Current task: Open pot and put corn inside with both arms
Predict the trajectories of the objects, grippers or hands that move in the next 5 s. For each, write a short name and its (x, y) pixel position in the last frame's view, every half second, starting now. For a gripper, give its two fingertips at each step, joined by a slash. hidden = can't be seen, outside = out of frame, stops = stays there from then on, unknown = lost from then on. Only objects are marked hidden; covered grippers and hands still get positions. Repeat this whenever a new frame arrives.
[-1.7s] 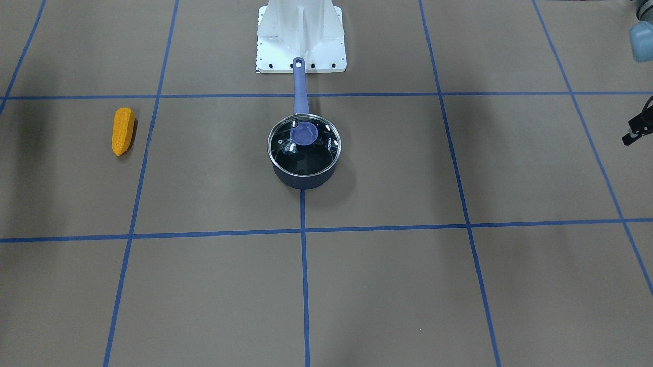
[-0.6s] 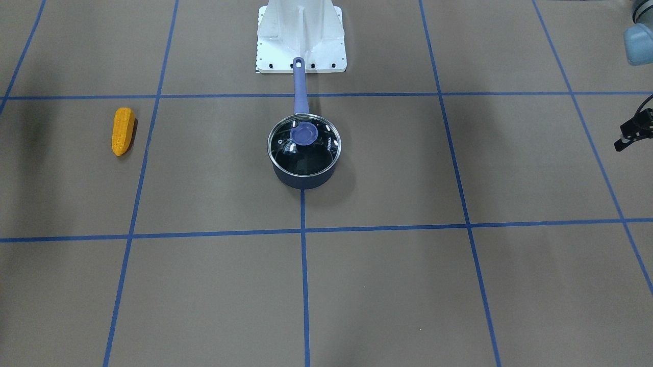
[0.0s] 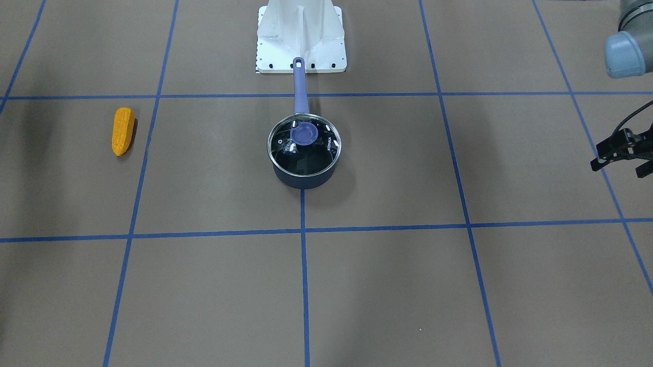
glass lid with blue knob: (304, 145) (304, 145) (304, 145) (304, 145) (304, 145) (304, 145) (304, 145) (304, 145) (303, 144) (305, 145) (322, 151)
robot's left gripper: (635, 175)/(593, 168) (582, 183)/(540, 180) (510, 181)/(468, 181) (433, 168)/(391, 169) (381, 146)/(339, 147) (345, 128)/(305, 128) (327, 131)/(289, 129) (322, 137)/(285, 135) (319, 136)/(286, 134) (315, 134)/(288, 133) (323, 136)/(295, 134)
robot's right gripper: outside outside (7, 148)/outside (53, 144)/(10, 155) (77, 139)/(37, 147) (89, 133)/(51, 141) (100, 131)/(63, 139) (101, 132)/(63, 140) (101, 132)/(63, 141) (104, 131)/(66, 140) (118, 124)/(83, 133)

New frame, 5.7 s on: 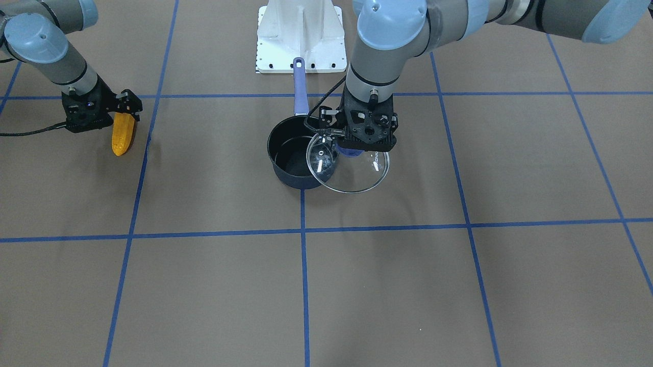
glass lid with blue knob: (348, 160) (356, 160) (375, 161) (395, 163) (415, 164) (457, 171) (492, 181) (504, 185) (507, 189) stops
yellow corn cob: (123, 131) (123, 131) (134, 131) (147, 131) (159, 131) (214, 118) (267, 122) (290, 136) (300, 147) (309, 152) (310, 153)
robot's left gripper: (363, 148)/(334, 145) (372, 149)/(343, 146) (377, 148)/(348, 145) (397, 148)/(368, 144) (432, 154)/(403, 149) (474, 164)/(446, 157) (513, 173)/(487, 166) (522, 181)/(497, 173) (525, 181)/(499, 173) (526, 189)/(501, 182) (518, 187)/(495, 180)
robot's right gripper: (138, 120)/(103, 127) (139, 121)/(108, 128) (137, 123)/(116, 127) (144, 124)/(128, 128) (173, 121)/(157, 126) (226, 105)/(208, 110) (278, 106)/(261, 112) (297, 124)/(281, 130) (308, 129)/(289, 136) (325, 123)/(290, 137) (324, 126)/(288, 140)

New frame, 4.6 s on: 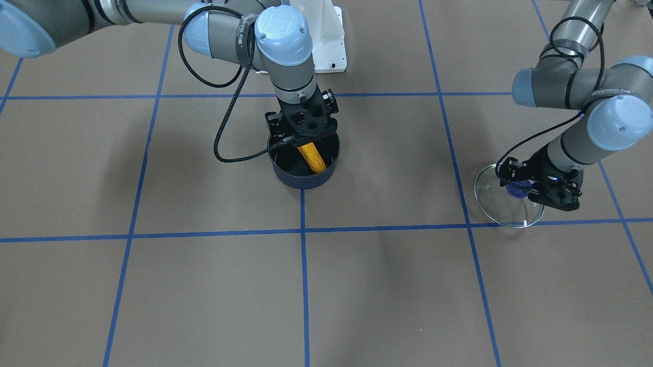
robot's left gripper: (526, 191)/(502, 183) (516, 187)/(493, 179) (515, 186)/(492, 179) (516, 186)/(493, 178) (524, 186)/(491, 176) (560, 191)/(524, 181) (625, 179)/(587, 169) (642, 151)/(604, 143) (645, 149)/(607, 141) stops
robot's right gripper: (325, 124)/(289, 138) (324, 126)/(288, 140) (322, 127)/(286, 141) (321, 127)/(285, 141) (315, 134)/(279, 148) (287, 150)/(247, 162) (256, 171)/(213, 181) (205, 194)/(159, 200) (99, 211)/(46, 218) (3, 193)/outside outside

